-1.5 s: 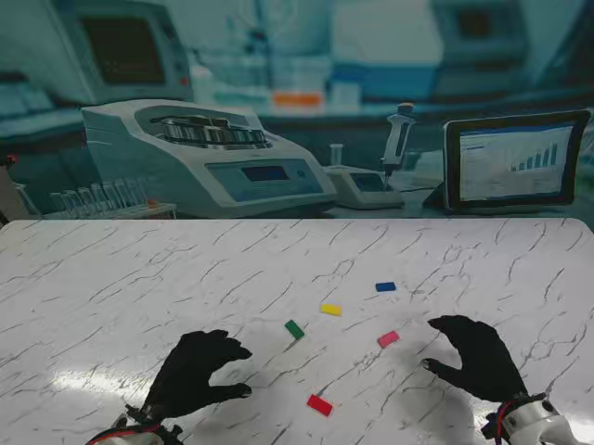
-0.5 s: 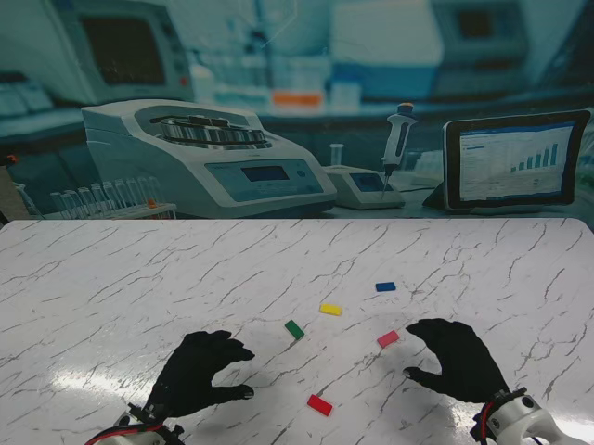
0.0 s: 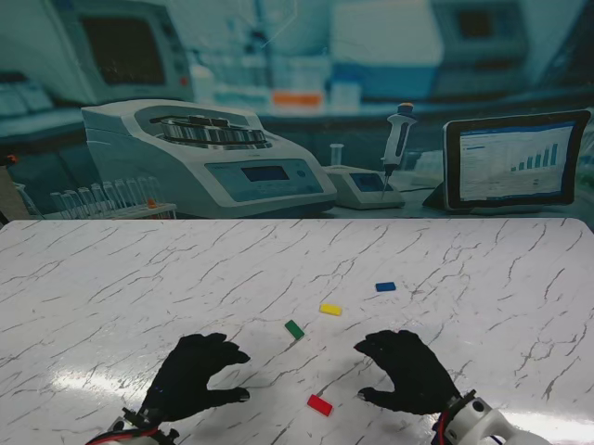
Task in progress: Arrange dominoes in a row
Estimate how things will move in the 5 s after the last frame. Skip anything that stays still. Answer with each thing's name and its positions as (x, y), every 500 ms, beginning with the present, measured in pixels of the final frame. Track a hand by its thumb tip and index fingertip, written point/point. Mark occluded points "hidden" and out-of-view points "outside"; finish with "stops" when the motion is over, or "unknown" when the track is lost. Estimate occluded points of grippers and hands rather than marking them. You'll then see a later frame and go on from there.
left hand: (248, 396)/(249, 359) (244, 396)/(245, 359) (240, 397)/(241, 360) (239, 398)/(239, 360) (239, 398)/(237, 361) (238, 399)/(236, 363) (237, 398)/(235, 365) (236, 395)/(233, 366) stops
right hand: (359, 394)/(355, 348) (345, 408)/(340, 364) (332, 422)/(325, 381) (323, 420)/(317, 381) (324, 403)/(314, 378) (329, 400)/(318, 379) (330, 401)/(320, 382) (333, 403)/(322, 384) (331, 405)/(319, 387) (327, 409)/(316, 393) (326, 406)/(315, 391)

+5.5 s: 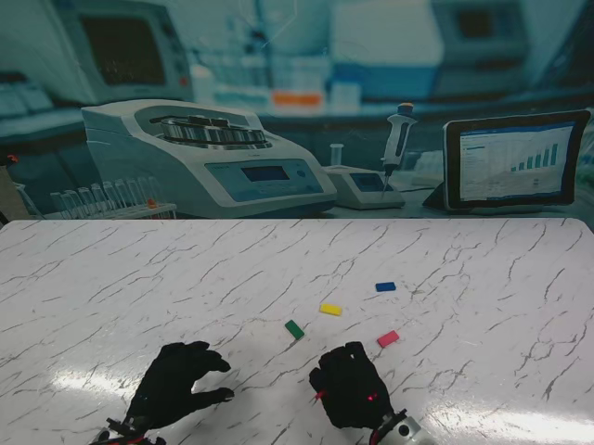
red domino: (323, 393) (314, 389) (296, 395) (289, 397) stops
left hand: (233, 396)/(229, 368) (231, 396)/(228, 368) (228, 397)/(224, 370) (226, 398)/(222, 372) (226, 398)/(222, 372) (225, 398)/(221, 373) stops
right hand: (324, 399)/(314, 384) (314, 395)/(306, 380) (296, 399)/(289, 384) (289, 403)/(284, 387) (288, 404)/(283, 389) (288, 405)/(284, 389) (287, 404)/(286, 384) (284, 403)/(287, 379) (286, 391)/(298, 360) (290, 355)/(302, 325) (290, 340)/(296, 312)

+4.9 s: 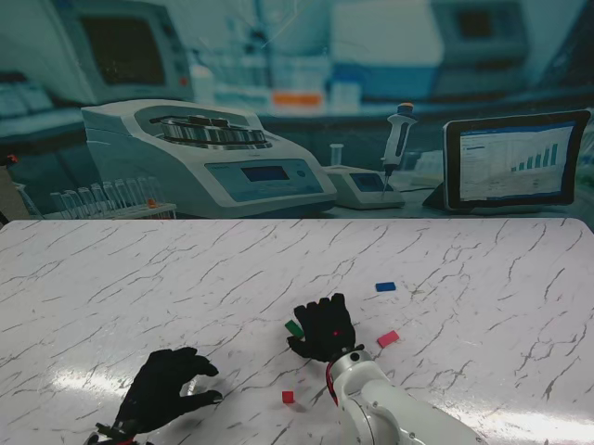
left hand: (222, 398)/(217, 373) (220, 397)/(216, 373) (219, 397)/(215, 374) (219, 396)/(215, 375) (217, 394)/(214, 376) (215, 392)/(214, 377) (214, 391)/(213, 377) (213, 392)/(212, 378) stops
right hand: (290, 340)/(297, 312) (292, 338)/(294, 312) (294, 336)/(291, 312) (296, 335)/(291, 311) (298, 335)/(292, 311) (302, 337)/(294, 317) (303, 335)/(294, 321) (303, 335)/(294, 322) (303, 335)/(294, 322) (301, 334)/(292, 316) (297, 332)/(289, 307)

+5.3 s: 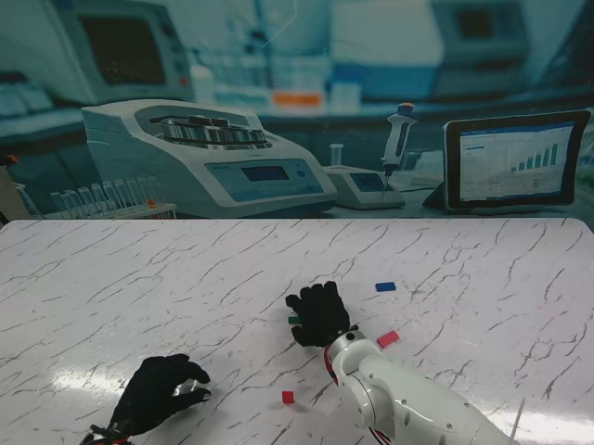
green domino: (298, 321) (298, 321) (298, 321) (297, 321) (296, 319) (300, 325) (303, 336) (301, 346) (292, 356) (291, 361) (291, 363)
right hand: (294, 331)/(288, 301) (294, 330)/(291, 307) (294, 328)/(291, 309) (294, 327)/(288, 311) (294, 325)/(289, 311) (300, 331)/(296, 317) (303, 342)/(299, 328) (300, 352)/(296, 338) (291, 361)/(287, 347) (289, 366)/(286, 352) (289, 368)/(286, 354)

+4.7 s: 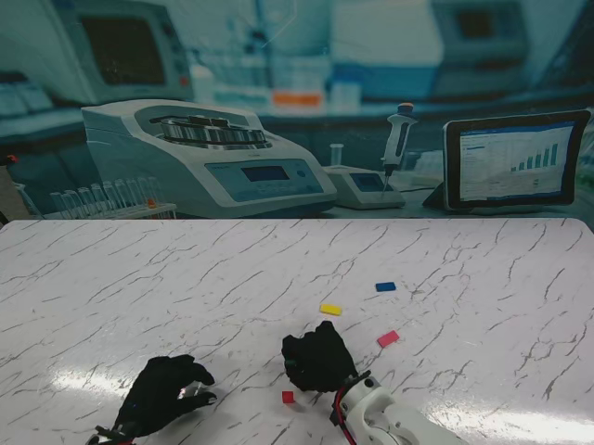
left hand: (216, 399)/(213, 384) (216, 399)/(213, 384) (216, 399)/(213, 384) (217, 399)/(213, 383) (219, 399)/(216, 381) (223, 397)/(219, 379) (227, 396)/(224, 378) (230, 395)/(227, 377) stops
right hand: (289, 367)/(286, 353) (289, 368)/(286, 355) (292, 371)/(287, 356) (298, 378)/(297, 358) (326, 369)/(323, 340) (361, 358)/(355, 328) (386, 352)/(376, 322) (393, 348)/(379, 324) (393, 346)/(379, 329) (392, 345)/(380, 332) (392, 345)/(383, 334)

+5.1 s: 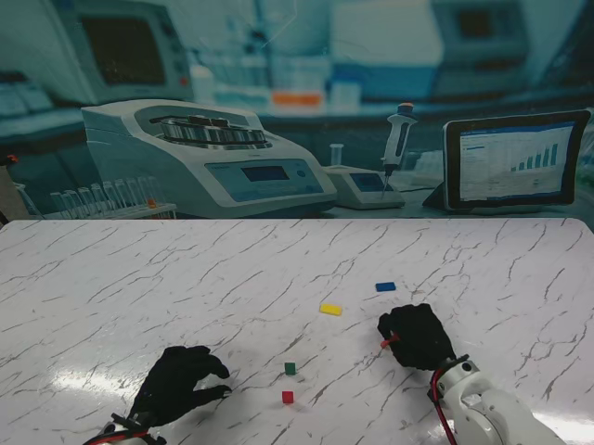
pink domino: (390, 341) (391, 342) (389, 342) (388, 342) (387, 344) (383, 341) (375, 338) (367, 335) (340, 336) (313, 336) (299, 334)
right hand: (393, 345)/(383, 335) (394, 347)/(384, 336) (391, 347)/(382, 336) (390, 348)/(381, 337) (387, 350)/(379, 339) (383, 346)/(375, 335) (375, 343)/(370, 331) (367, 341)/(364, 327) (340, 342)/(337, 328) (313, 344)/(309, 328) (299, 340)/(295, 326)

